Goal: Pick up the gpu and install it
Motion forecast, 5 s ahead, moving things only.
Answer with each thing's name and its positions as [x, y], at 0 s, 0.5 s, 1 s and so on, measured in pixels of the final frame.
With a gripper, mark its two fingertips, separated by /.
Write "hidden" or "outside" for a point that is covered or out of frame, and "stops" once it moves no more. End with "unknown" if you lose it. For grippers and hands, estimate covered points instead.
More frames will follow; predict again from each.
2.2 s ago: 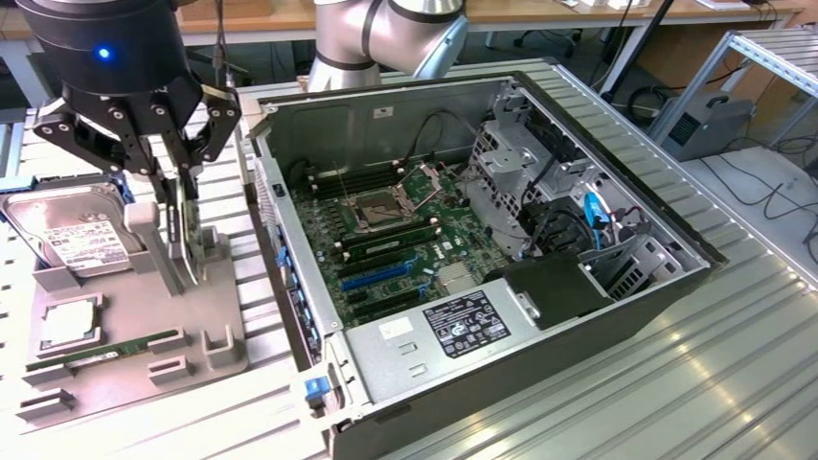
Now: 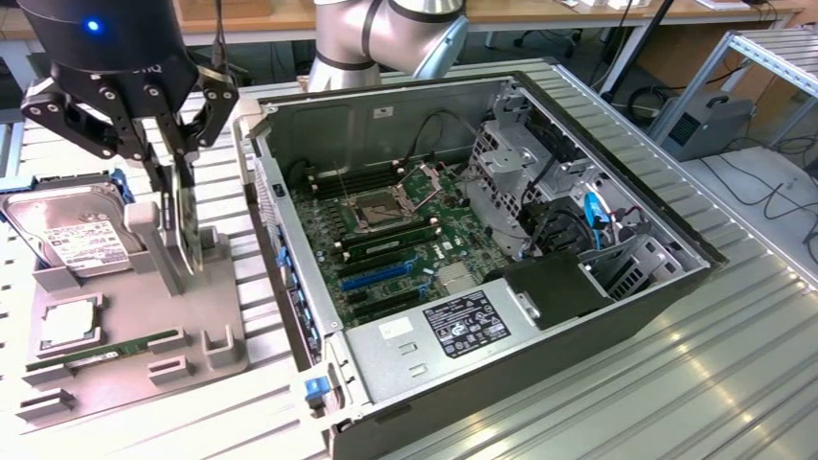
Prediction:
graphics card: [180, 211] [179, 207] [177, 204] [175, 201] [174, 199] [173, 196] [172, 193] [170, 191] [170, 188] stops
gripper: [186, 181]/[165, 184] [185, 179]/[164, 182] [184, 176]/[163, 179] [183, 173]/[161, 176] [182, 169]/[160, 172] [181, 166]/[159, 169] [180, 164]/[158, 167] [179, 161]/[157, 164] [178, 159]/[156, 162] stops

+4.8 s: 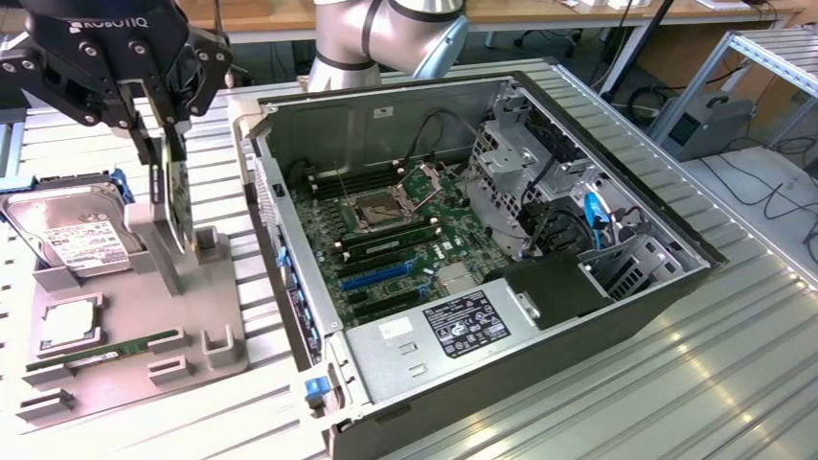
graphics card: [167, 184] [167, 182] [166, 179] [165, 177] [165, 177] [166, 177] [172, 178] [180, 179] [189, 179] [197, 177] [204, 176]
gripper: [177, 155]/[154, 158] [176, 152]/[153, 155] [175, 150]/[152, 152] [174, 146]/[151, 149] [174, 146]/[151, 149] [175, 147]/[151, 150] [178, 149]/[155, 152] [188, 149]/[164, 152] [196, 148]/[173, 151] [203, 147]/[181, 150] [210, 147]/[187, 149]

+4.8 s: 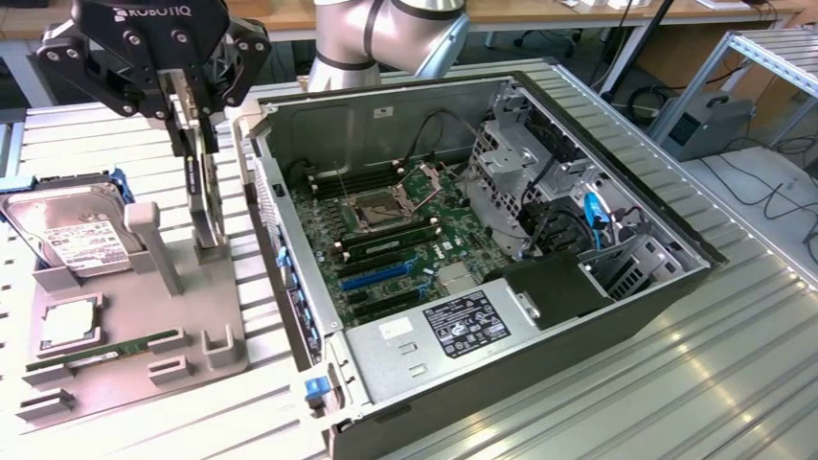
graphics card: [202, 176] [208, 175] [214, 174] [220, 172] [227, 170] [234, 168] [243, 167] [251, 165] [258, 164] [265, 163] [272, 161]
gripper: [207, 147]/[185, 150] [214, 146]/[191, 149] [220, 146]/[198, 148] [227, 145]/[205, 147] [234, 144]/[212, 147] [241, 143]/[219, 146] [248, 142]/[226, 145] [254, 142]/[233, 144] [261, 141]/[240, 143] [267, 140]/[247, 142] [275, 139]/[255, 141]

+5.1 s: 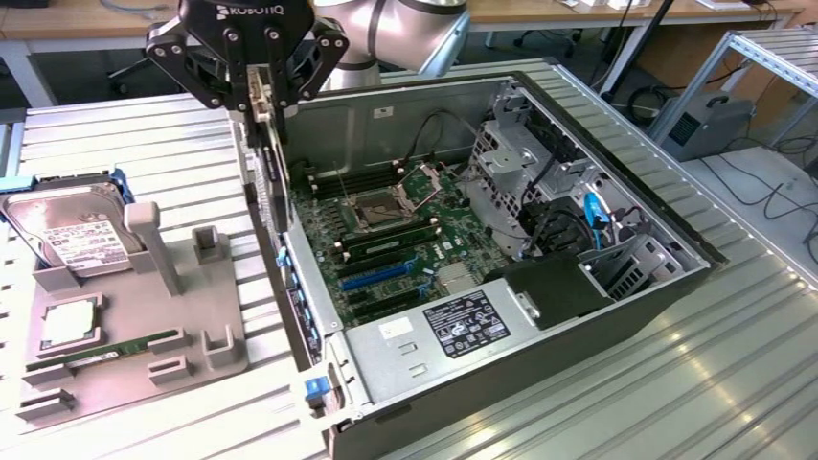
graphics card: [274, 161] [283, 160] [292, 159] [299, 158] [304, 158] [309, 159] [315, 159] [320, 160] [324, 162] [329, 163] [333, 164]
gripper: [276, 139]/[256, 141] [284, 138]/[264, 140] [292, 138]/[272, 140] [300, 138]/[280, 140] [305, 138]/[286, 140] [310, 138]/[291, 141] [315, 139]/[296, 141] [320, 139]/[301, 141] [324, 139]/[305, 142] [329, 140]/[310, 142] [333, 140]/[315, 142]

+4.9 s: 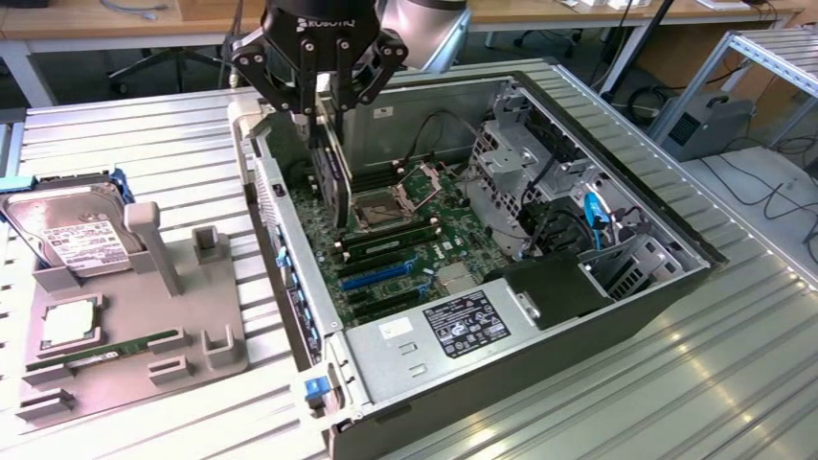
graphics card: [332, 164] [336, 165] [340, 166] [344, 167] [349, 168] [353, 169] [357, 170] [360, 171] [364, 172] stops
gripper: [332, 140]/[314, 142] [336, 140]/[318, 143] [341, 141]/[323, 143] [344, 141]/[326, 143] [347, 141]/[330, 144] [351, 142]/[334, 144] [355, 143]/[338, 145] [359, 143]/[342, 145] [363, 144]/[346, 146] [367, 145]/[350, 147] [369, 147]/[352, 149]

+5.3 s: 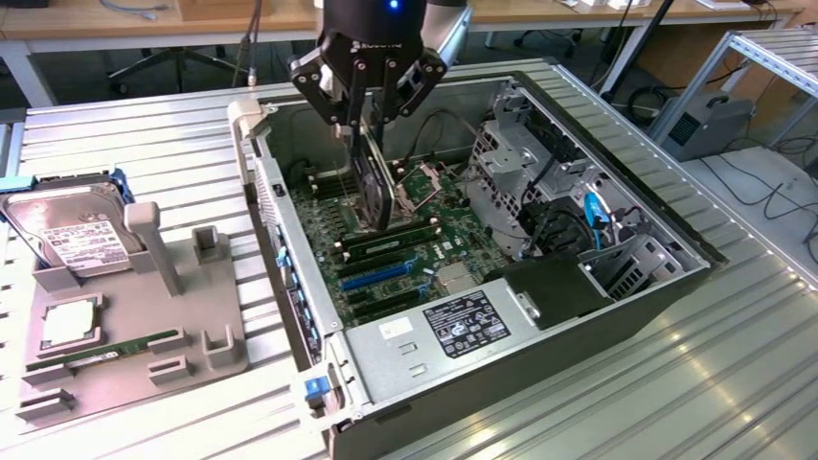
graphics card: [372, 176] [378, 178] [384, 180] [389, 181] [393, 183] [398, 185] [403, 186] [409, 186] [416, 187] [427, 185] [438, 183]
gripper: [371, 148]/[354, 151] [376, 150]/[359, 152] [384, 151]/[368, 153] [388, 153]/[372, 155] [392, 156]/[376, 158] [396, 158]/[380, 161] [400, 160]/[385, 163] [405, 161]/[390, 163] [413, 161]/[398, 163] [424, 160]/[410, 163] [436, 160]/[422, 162]

